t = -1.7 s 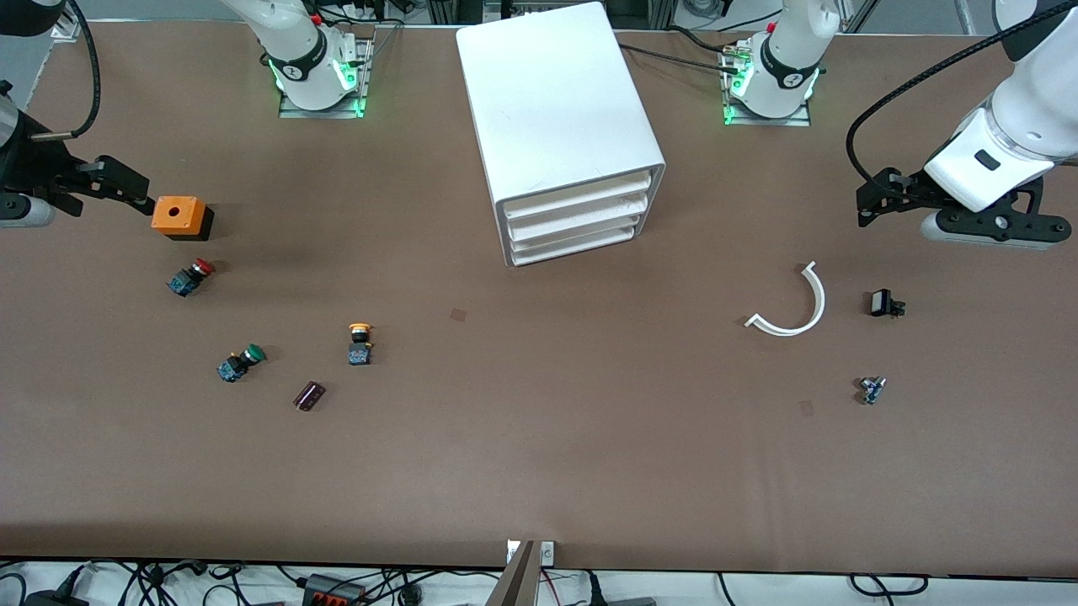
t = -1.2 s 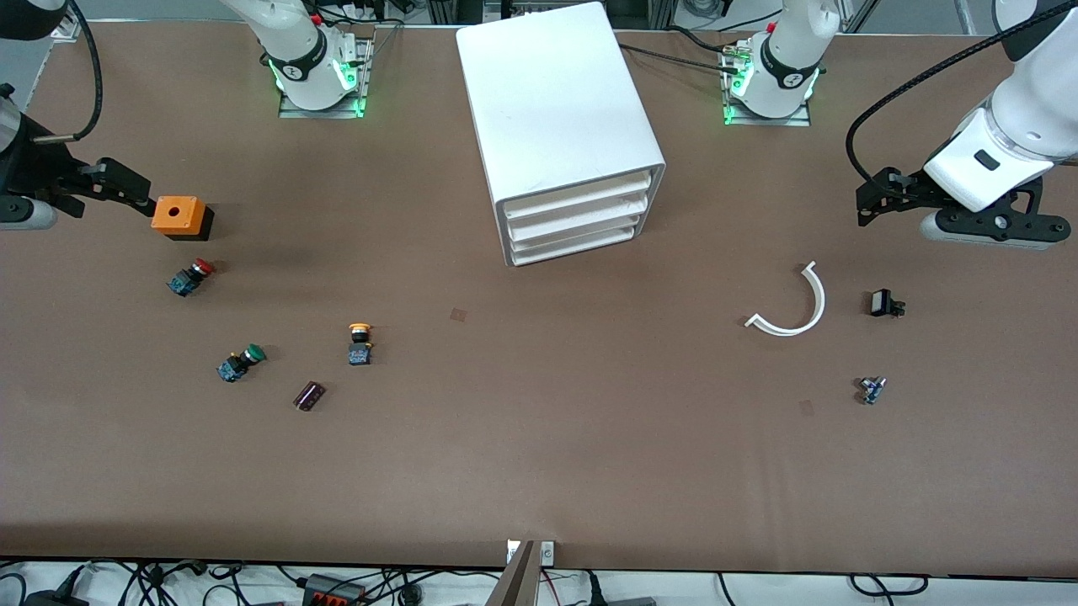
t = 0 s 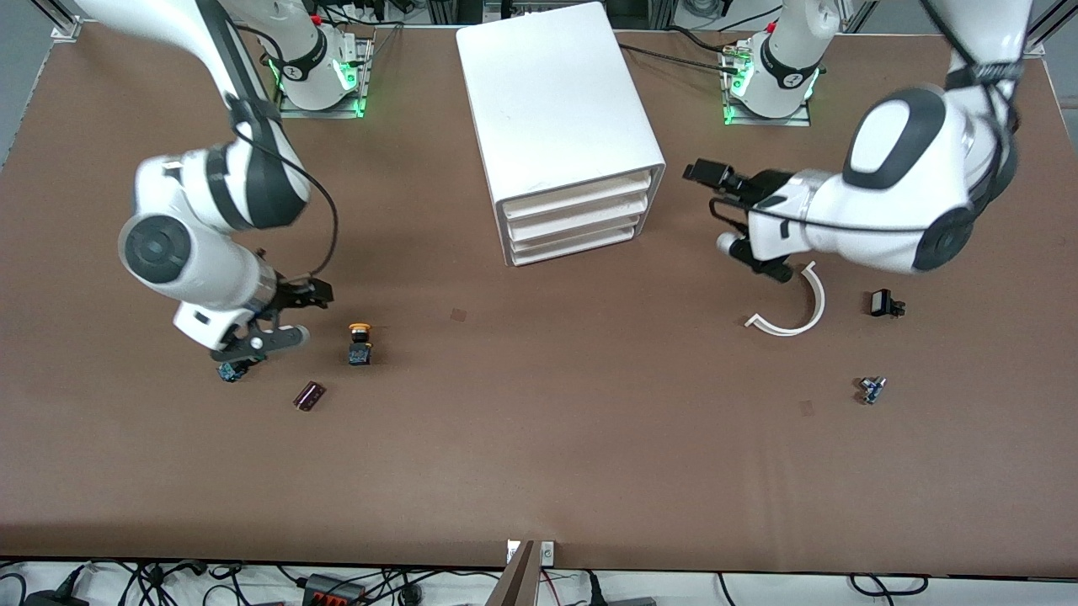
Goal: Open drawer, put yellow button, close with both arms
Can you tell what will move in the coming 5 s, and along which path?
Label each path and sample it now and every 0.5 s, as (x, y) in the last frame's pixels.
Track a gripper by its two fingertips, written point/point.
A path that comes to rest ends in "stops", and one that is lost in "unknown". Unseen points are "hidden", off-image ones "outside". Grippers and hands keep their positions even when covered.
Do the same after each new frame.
yellow push button: (359, 343) (359, 343) (359, 343) (359, 343) (359, 343) (359, 343) hidden (448, 310) (549, 244) (584, 237) (587, 237)
white drawer: (578, 192) (578, 192) (578, 192) (578, 192) (581, 203) (585, 223) (589, 234) stops
robot's left gripper: (686, 172)/(723, 196) (640, 199)/(656, 227) (623, 189)/(629, 212) (610, 183)/(614, 199) (608, 188)/(609, 193) (624, 241)/(625, 246) (635, 275)/(637, 283) (660, 273)/(679, 295) (710, 267)/(752, 280) (745, 276)/(795, 287) (747, 299)/(797, 307)
robot's right gripper: (269, 315)/(321, 304) (311, 335)/(358, 323) (327, 344)/(371, 334) (333, 346)/(374, 337) (346, 346)/(365, 343) (340, 366)/(360, 362) (354, 358)/(377, 351) (431, 306)/(455, 295) (536, 240)/(559, 229) (571, 237)/(593, 228) (575, 236)/(596, 228)

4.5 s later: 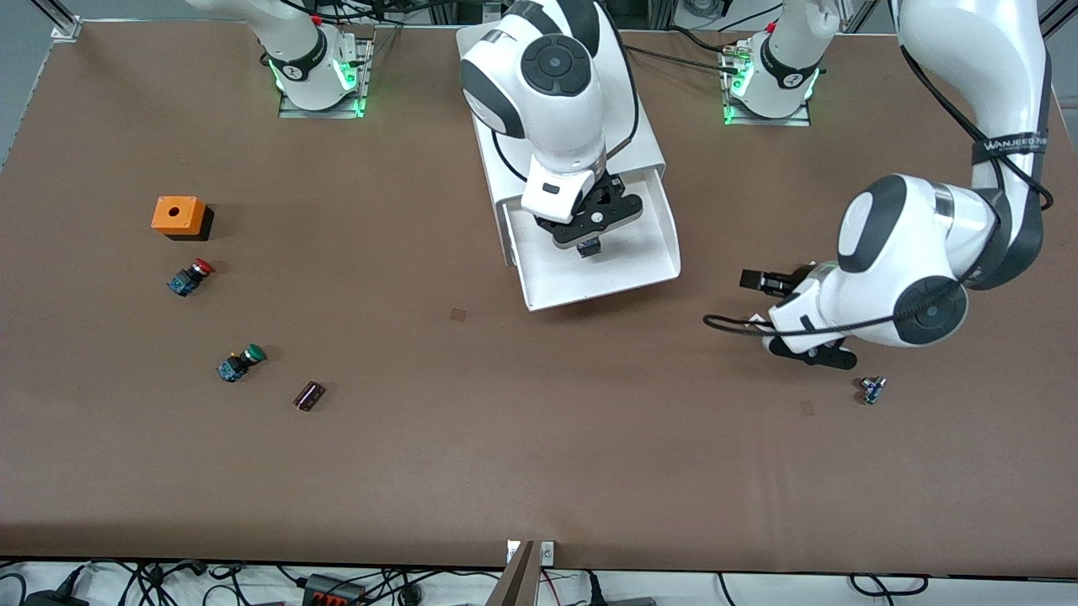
yellow push button: (586, 237) (588, 237) (587, 237) (586, 236) (585, 232) (582, 222) (579, 212) (578, 207) hidden hidden hidden
white drawer: (591, 239) (591, 239) (591, 239) (591, 239) (590, 237) (588, 230) (586, 222) (583, 213) (580, 202) (578, 192) (578, 192)
robot's left gripper: (747, 280)/(797, 291) (747, 300)/(797, 307) (747, 300)/(798, 308) (740, 307)/(791, 312) (662, 321)/(714, 316) (615, 319)/(665, 311) (590, 296)/(639, 288) (574, 251)/(623, 245) (566, 222)/(614, 218) (563, 211)/(611, 208) (573, 225)/(623, 218)
robot's right gripper: (572, 236)/(594, 228) (575, 236)/(596, 229) (569, 238)/(601, 228) (536, 264)/(592, 252) (367, 339)/(426, 334) (224, 355)/(285, 353) (148, 341)/(211, 341) (51, 295)/(118, 299) (48, 268)/(116, 270) (70, 244)/(135, 246) (74, 220)/(140, 220)

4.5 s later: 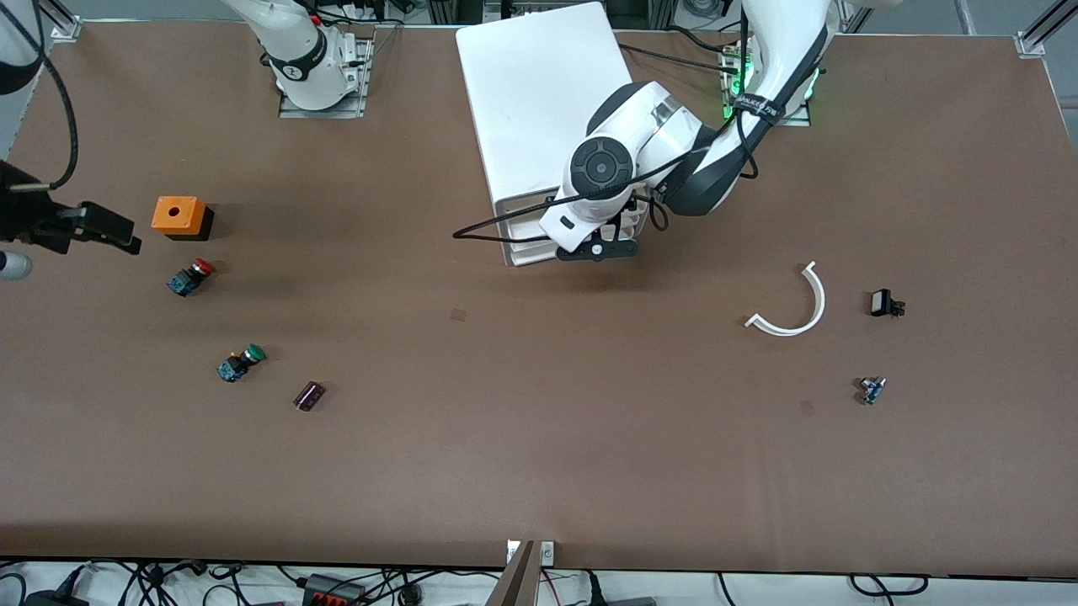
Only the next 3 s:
robot's left gripper: (563, 211)/(611, 208) (571, 222)/(621, 216) (650, 267)/(706, 258) (773, 278)/(836, 281) (859, 259)/(927, 269) (870, 241)/(938, 249) (867, 241)/(934, 248)
robot's right gripper: (69, 246)/(135, 247) (73, 220)/(139, 221) stops

